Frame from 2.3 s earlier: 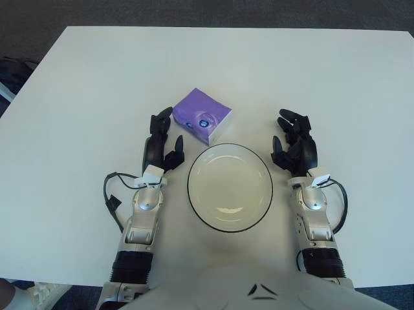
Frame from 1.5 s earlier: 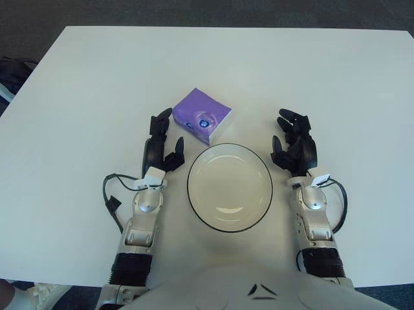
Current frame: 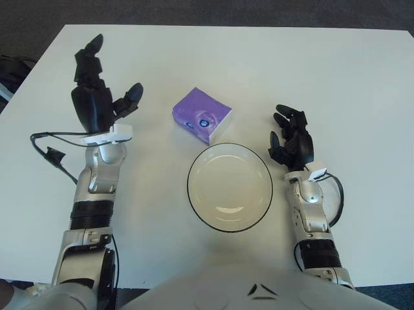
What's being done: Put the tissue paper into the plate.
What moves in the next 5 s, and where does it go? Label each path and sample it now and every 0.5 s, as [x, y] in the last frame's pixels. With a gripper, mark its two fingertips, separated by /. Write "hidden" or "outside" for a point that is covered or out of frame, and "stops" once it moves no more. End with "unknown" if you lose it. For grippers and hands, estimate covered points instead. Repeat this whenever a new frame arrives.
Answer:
left gripper: [140, 85]/[101, 35] [171, 93]/[163, 34] [178, 107]/[190, 57] [176, 112]/[197, 70] [173, 113]/[198, 76] [170, 118]/[204, 83] [169, 124]/[213, 87] [169, 126]/[220, 86] [178, 121]/[222, 81] [182, 119]/[218, 78] [184, 120]/[213, 81]
right gripper: [272, 132]/[277, 107] [271, 130]/[275, 104] [269, 126]/[274, 101] [269, 124]/[274, 100] [269, 122]/[274, 98] [268, 120]/[272, 97] [267, 118]/[272, 96] [268, 117]/[272, 95] stops

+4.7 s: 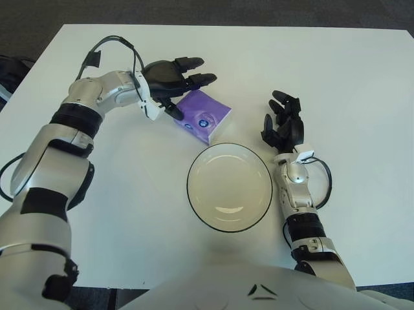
left gripper: [182, 118]/[215, 77] [183, 121]/[212, 84] [180, 123]/[210, 91] [176, 126]/[213, 94] [179, 129]/[220, 97] [183, 133]/[226, 100] [187, 136]/[228, 103] [186, 136]/[223, 103] stops

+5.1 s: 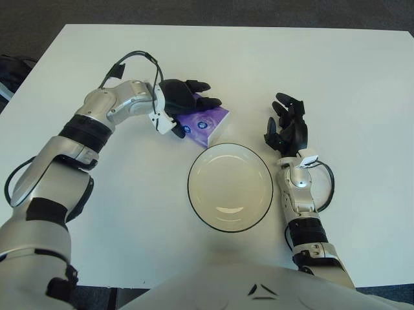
purple tissue pack: [201, 118] [202, 118] [204, 118] [205, 118] [205, 117] [204, 116] [202, 115] [202, 116] [201, 111] [202, 103] [211, 108]
left gripper: [184, 137]/[221, 103] [186, 138]/[222, 104] [188, 138]/[224, 105] [190, 139]/[226, 107] [191, 138]/[223, 107] [193, 138]/[221, 107] [194, 135]/[219, 109] [192, 134]/[219, 109] [190, 129]/[218, 103] [190, 121]/[221, 92] [192, 125]/[232, 97]
right gripper: [271, 118]/[277, 95] [272, 118]/[278, 96] [273, 118]/[279, 97] [274, 119]/[280, 98] [274, 120]/[280, 98] [275, 120]/[279, 101] [275, 119]/[273, 111] stops

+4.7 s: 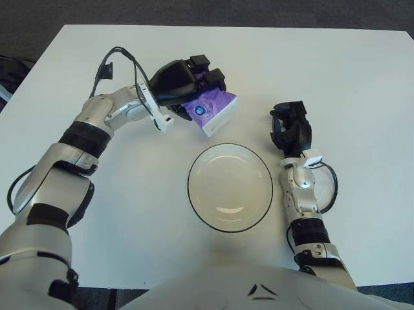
purple tissue pack: [204, 102] [215, 112] [217, 131] [217, 149] [217, 160] [220, 163] [223, 164] [226, 166] [228, 170] [228, 176] [231, 175]
cream plate with dark rim: [230, 188] [230, 188] [230, 188] [230, 188] [230, 189] [232, 191] [235, 193] [238, 195] [240, 201] [241, 208] [241, 208]
left gripper: [191, 119]/[224, 90] [193, 129]/[237, 101] [194, 144]/[239, 123] [194, 160]/[240, 143] [193, 172]/[239, 155] [196, 174]/[242, 159] [199, 174]/[245, 161] [202, 176]/[248, 162] [203, 181]/[250, 165] [201, 188]/[250, 170] [205, 189]/[251, 168]

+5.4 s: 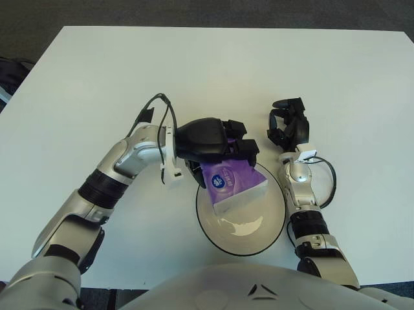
purple tissue pack: [232, 174] [232, 176] [231, 178] [235, 182] [239, 181] [239, 177] [239, 173] [238, 173] [237, 171] [240, 163] [243, 164]
left gripper: [205, 188]/[253, 166] [205, 189]/[254, 169] [205, 191]/[253, 170] [207, 193]/[257, 175] [211, 191]/[262, 174] [212, 189]/[267, 166] [211, 185]/[273, 158] [210, 185]/[272, 156] [209, 185]/[272, 153] [212, 177]/[271, 135] [216, 171]/[269, 124]
right gripper: [272, 114]/[271, 111] [272, 114]/[271, 111] [272, 114]/[271, 111] [272, 113]/[271, 111] [271, 112]/[272, 110] [271, 111]/[273, 107] [270, 111]/[273, 104] [270, 110]/[273, 103] [270, 109]/[273, 103] [272, 110]/[274, 104] [273, 112]/[274, 106]

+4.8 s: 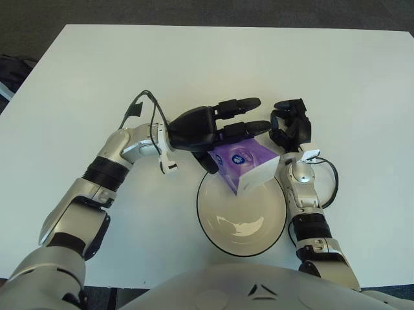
purple tissue pack: [242, 160] [245, 172] stops
left gripper: [215, 172]/[270, 125] [216, 169]/[268, 121] [214, 163]/[266, 114] [212, 160]/[262, 112] [210, 144]/[250, 87] [201, 119]/[229, 67] [193, 94]/[209, 47] [189, 98]/[197, 59] [184, 103]/[185, 71] [182, 108]/[179, 78] [179, 110]/[175, 80]

